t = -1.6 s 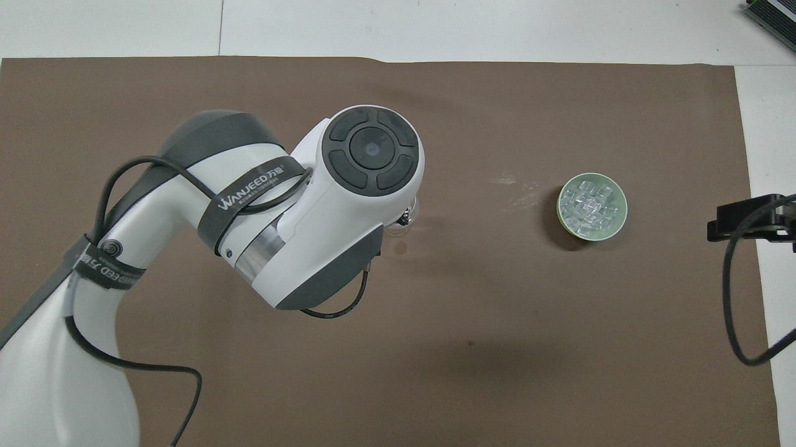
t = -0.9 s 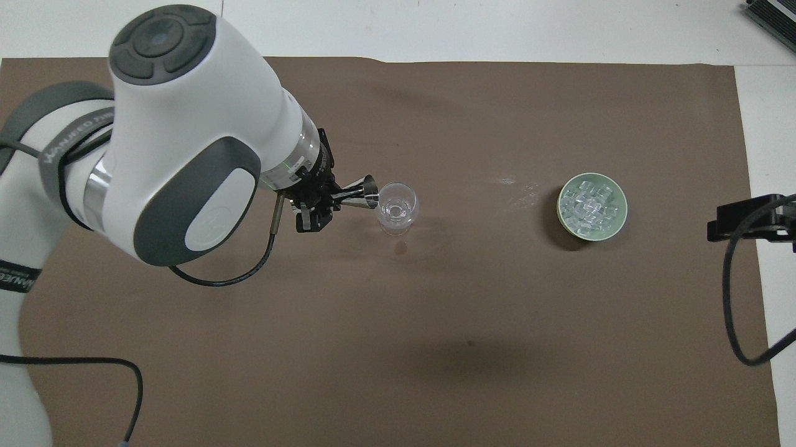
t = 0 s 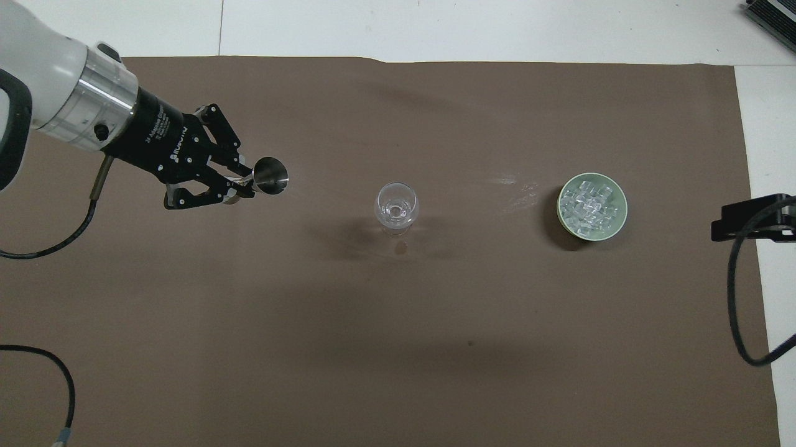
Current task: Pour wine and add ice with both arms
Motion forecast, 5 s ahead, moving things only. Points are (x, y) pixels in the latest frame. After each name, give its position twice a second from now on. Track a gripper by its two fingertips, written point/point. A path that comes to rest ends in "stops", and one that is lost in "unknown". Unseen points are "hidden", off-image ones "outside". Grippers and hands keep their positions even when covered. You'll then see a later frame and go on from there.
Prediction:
metal jigger: (266, 178) (233, 178) (202, 182) (181, 193) (168, 203) (159, 213) (159, 220) (164, 223) (170, 226) stops
robot's left gripper: (246, 178)/(242, 192) (212, 177)/(207, 190) (191, 180)/(187, 194) (182, 193)/(178, 206) (177, 196)/(175, 208) (167, 211)/(165, 223) (172, 215)/(170, 226) (176, 217)/(175, 228) (179, 220)/(178, 231) stops
robot's right gripper: outside/(718, 232) (786, 229)/(708, 218) (739, 195)/(671, 185) (677, 195)/(619, 188) (639, 199)/(587, 195) (627, 202)/(576, 199) (622, 197)/(572, 196) (620, 196)/(572, 200) (616, 202)/(576, 206) (612, 199)/(575, 202) (603, 200)/(581, 202)

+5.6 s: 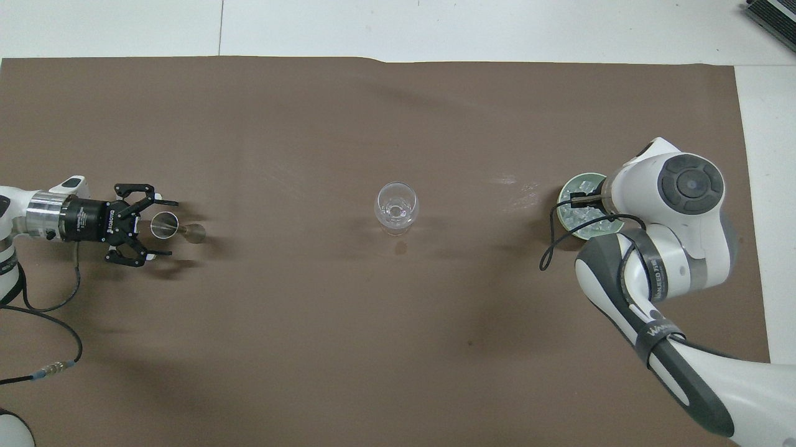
clear ice cube: (597, 207) (609, 202) (629, 192) (636, 191) (598, 186) hidden hidden hidden hidden hidden hidden
robot's left gripper: (173, 204)/(167, 248) (146, 193)/(138, 239) (103, 172)/(90, 221) (62, 157)/(42, 205) (36, 161)/(3, 201) (46, 174)/outside (66, 190)/outside (98, 205)/(25, 209) (83, 212)/(9, 214) stops
robot's right gripper: (598, 199)/(587, 200) (616, 190)/(604, 191) (633, 178)/(619, 178) (642, 182)/(626, 181) (603, 177)/(587, 176) (541, 182)/(526, 181) (466, 181)/(452, 180) (415, 183)/(402, 181) (408, 190)/(395, 189) (405, 193)/(392, 192) (404, 195)/(391, 195)

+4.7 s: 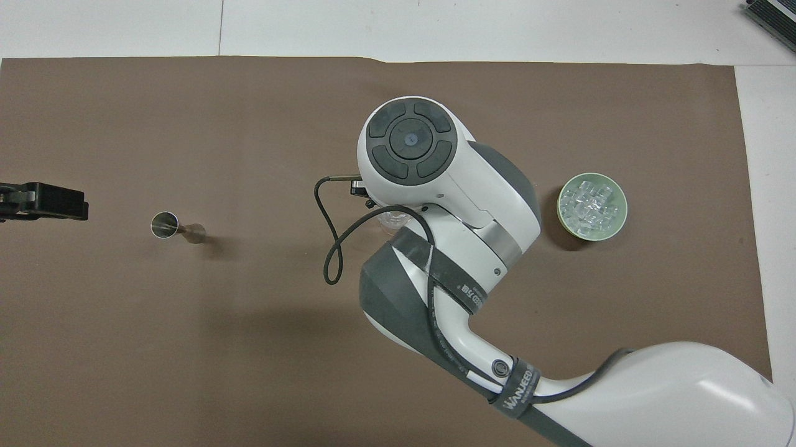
robot's left gripper: (80, 209)/(7, 211) (81, 209)/(7, 210) (67, 209)/outside (62, 206)/outside (62, 206)/outside (57, 207)/outside (64, 212)/outside (64, 219)/outside (61, 227)/outside (59, 228)/outside (51, 228)/outside
robot's right gripper: (404, 194)/(392, 194) (409, 197)/(384, 196) (414, 197)/(379, 196) (419, 193)/(382, 192) (448, 178)/(390, 173) (519, 174)/(456, 163) (644, 204)/(574, 188) (755, 246)/(681, 226) outside/(718, 225) outside/(720, 214) (789, 234)/(710, 220)

